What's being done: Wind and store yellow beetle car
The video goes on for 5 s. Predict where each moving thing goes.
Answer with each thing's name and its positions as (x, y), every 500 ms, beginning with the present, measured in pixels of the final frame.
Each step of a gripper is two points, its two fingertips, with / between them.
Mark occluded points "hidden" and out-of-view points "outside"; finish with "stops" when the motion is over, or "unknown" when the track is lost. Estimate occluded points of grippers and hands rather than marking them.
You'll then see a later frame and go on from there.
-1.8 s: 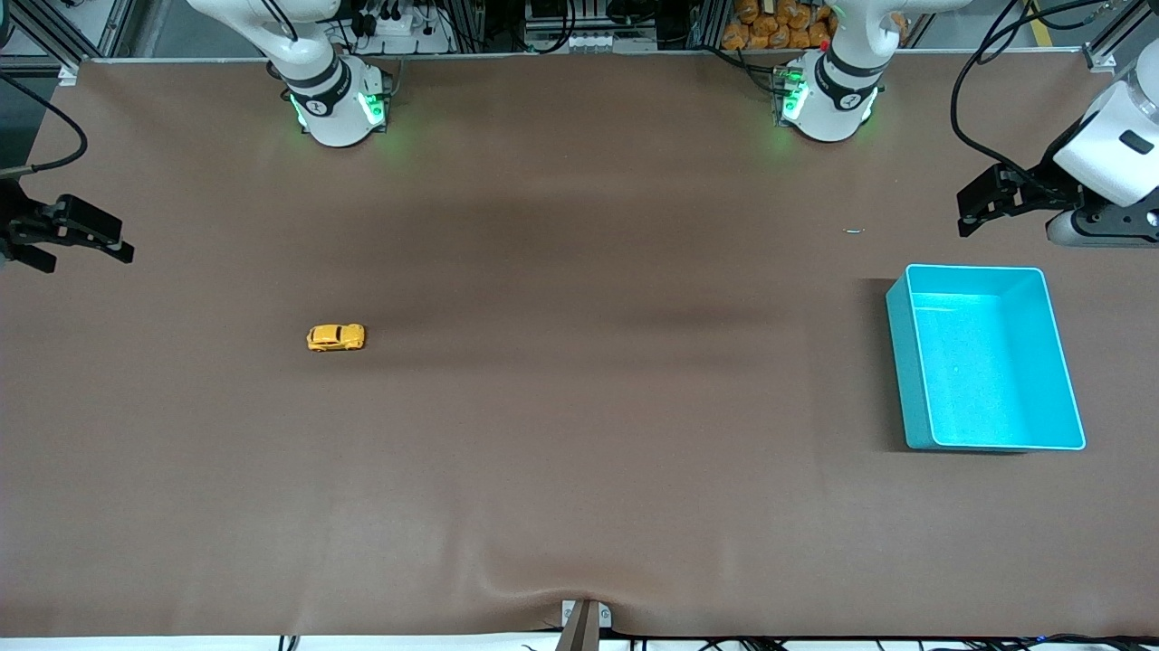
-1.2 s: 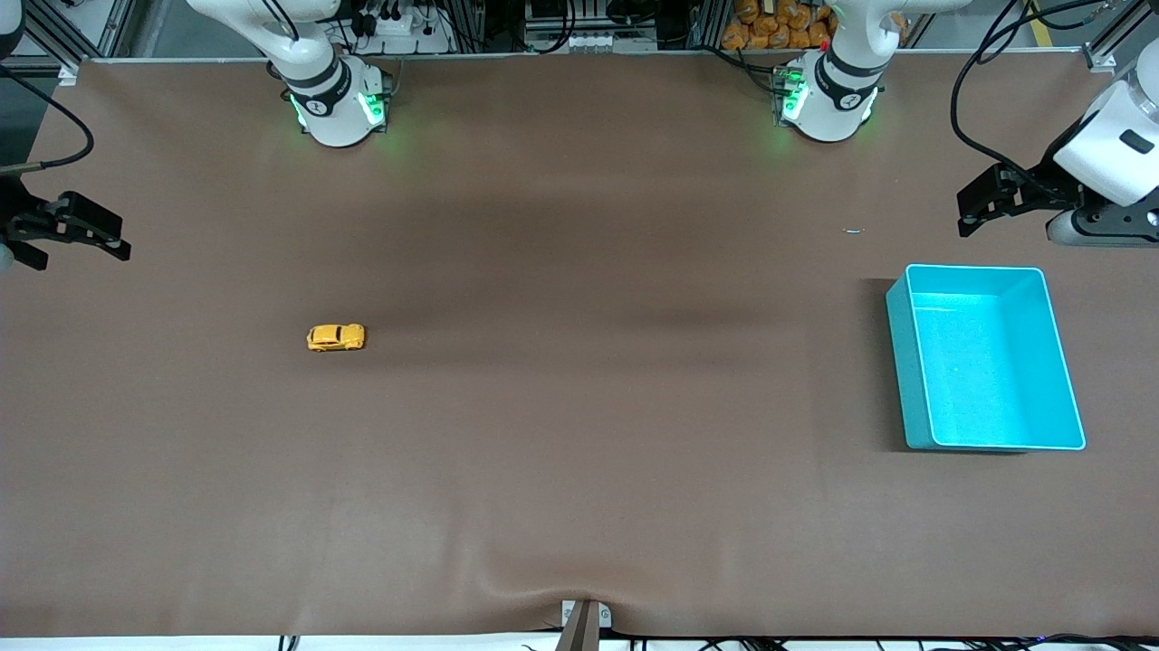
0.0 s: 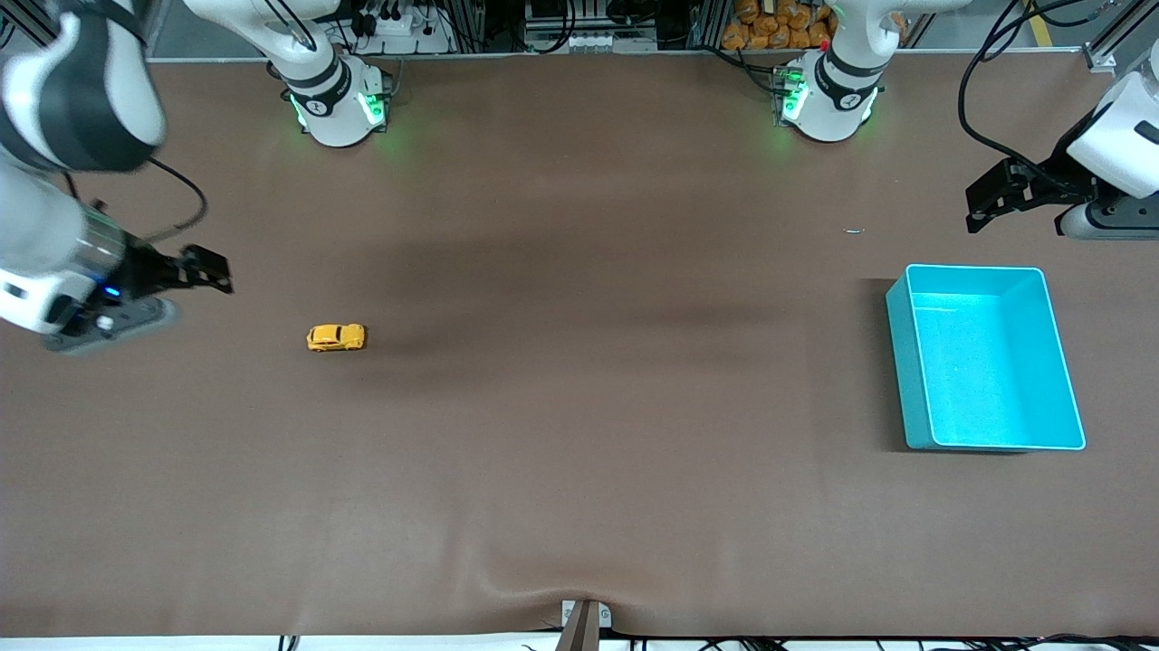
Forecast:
yellow beetle toy car: (335, 336) (335, 336) (335, 336) (335, 336) (335, 336) (335, 336) (334, 336) (322, 338) (305, 338) (290, 339) (275, 340)
robot's right gripper: (164, 309)/(227, 287) (233, 340)/(274, 301) (279, 368)/(296, 321) (312, 368)/(321, 325) (331, 358)/(334, 322) (338, 347)/(339, 323) (337, 345)/(338, 325) (324, 346)/(327, 326) (306, 347)/(309, 327) (291, 348)/(293, 328) (274, 349)/(277, 329)

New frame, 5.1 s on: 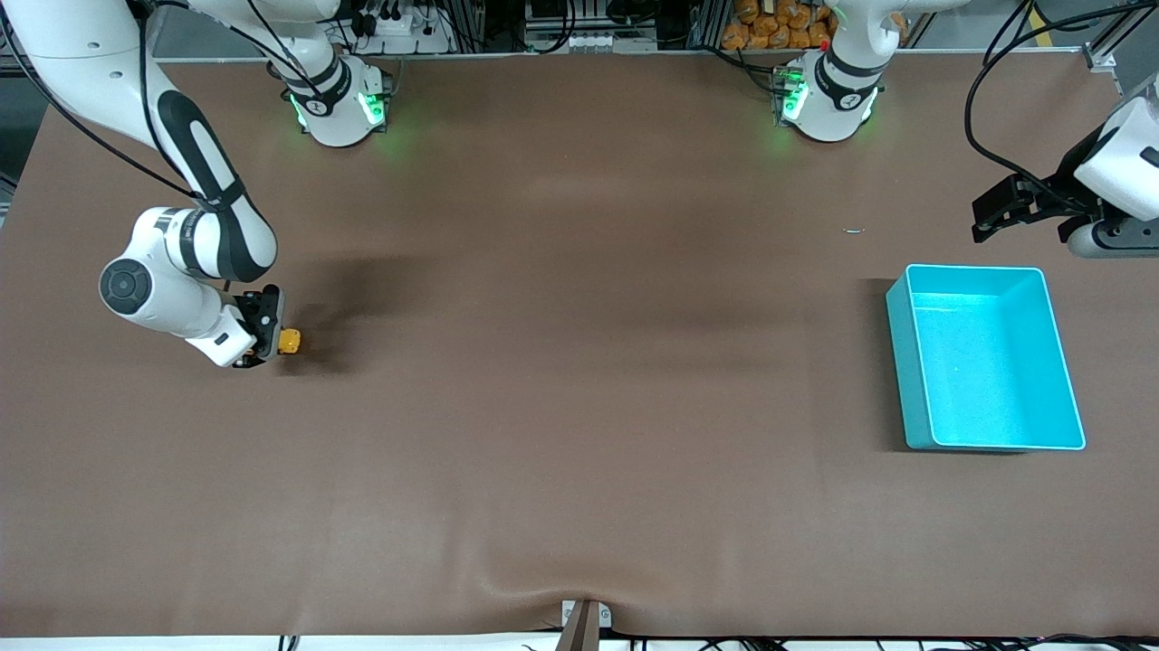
yellow beetle toy car: (272, 340) (303, 340) (456, 338) (635, 330) (750, 320) (778, 317) stops
robot's left gripper: (979, 236)/(1057, 235) (979, 236)/(1057, 235) (979, 236)/(1057, 235) (978, 237)/(1056, 236) (978, 237)/(1056, 236) (976, 239)/(1054, 238) (930, 263)/(1004, 267) (861, 301)/(929, 310) (775, 316)/(834, 308) (757, 308)/(807, 289) (760, 304)/(797, 272)
robot's right gripper: (272, 349)/(275, 329) (257, 367)/(263, 325) (236, 373)/(242, 327) (234, 372)/(240, 326) (234, 372)/(240, 326) (216, 386)/(229, 337) (156, 399)/(194, 349) (111, 353)/(170, 316) (54, 341)/(128, 322) (3, 302)/(86, 291) (23, 266)/(102, 256)

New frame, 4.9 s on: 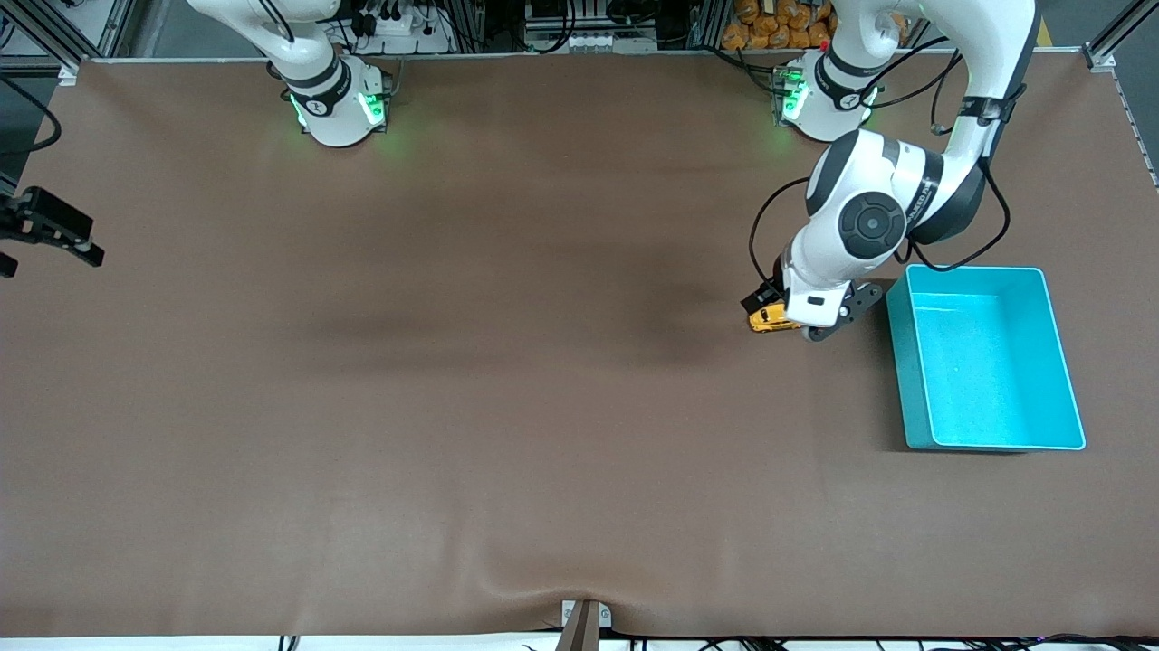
yellow beetle toy car: (779, 316) (779, 316) (779, 316) (779, 316) (779, 318) (787, 330) (828, 356) (908, 380) (987, 383) (994, 374) (998, 366)
robot's left gripper: (754, 302)/(795, 273) (768, 318)/(788, 278) (800, 342)/(799, 297) (790, 341)/(787, 297) (772, 336)/(769, 299) (774, 336)/(772, 313) (809, 368)/(810, 344) (894, 389)/(903, 364) (964, 380)/(986, 364) (998, 361)/(1025, 356) (983, 351)/(1009, 352)
robot's right gripper: (18, 271)/(98, 261) (30, 267)/(108, 256) (32, 267)/(110, 257) (33, 269)/(111, 259) (37, 271)/(114, 261) (37, 271)/(114, 261) (38, 272)/(115, 261) (39, 272)/(116, 262) (44, 274)/(120, 264) (41, 277)/(118, 267) (47, 284)/(124, 272)

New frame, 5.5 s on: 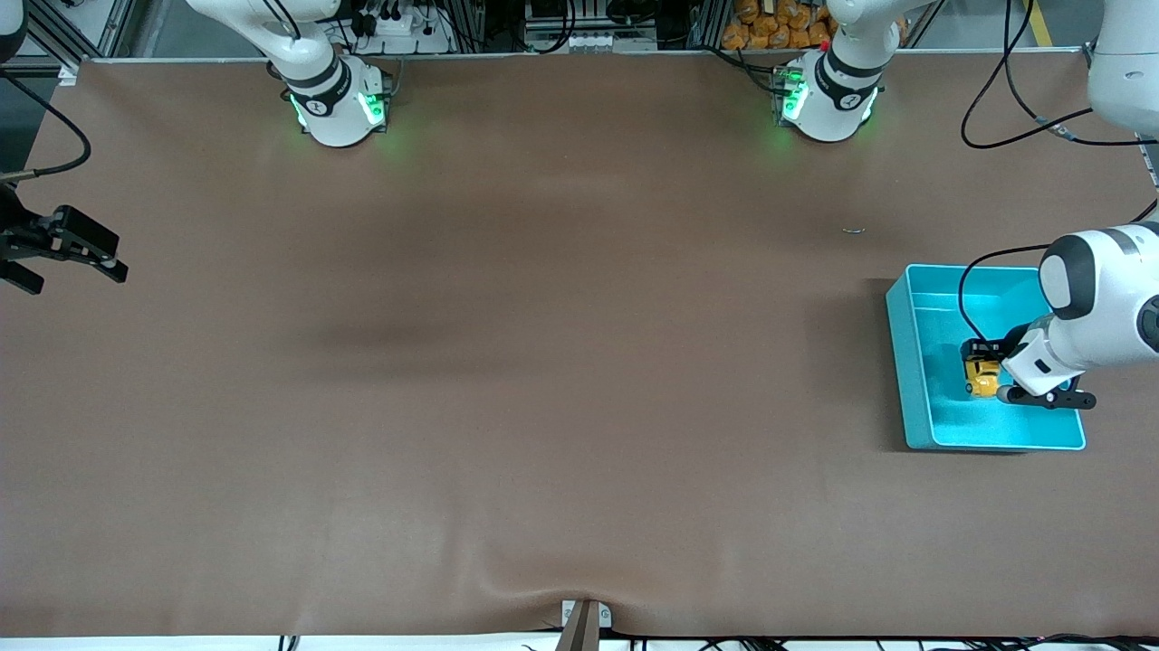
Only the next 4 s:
yellow beetle toy car: (980, 369) (968, 371) (958, 373) stops
robot's left gripper: (967, 356)/(993, 358) (956, 358)/(981, 359) (955, 365)/(1005, 366) (985, 366)/(1048, 370) (987, 324)/(1057, 329) (975, 266)/(1051, 271) (971, 231)/(1050, 236) (980, 205)/(1060, 208) (981, 195)/(1061, 199)

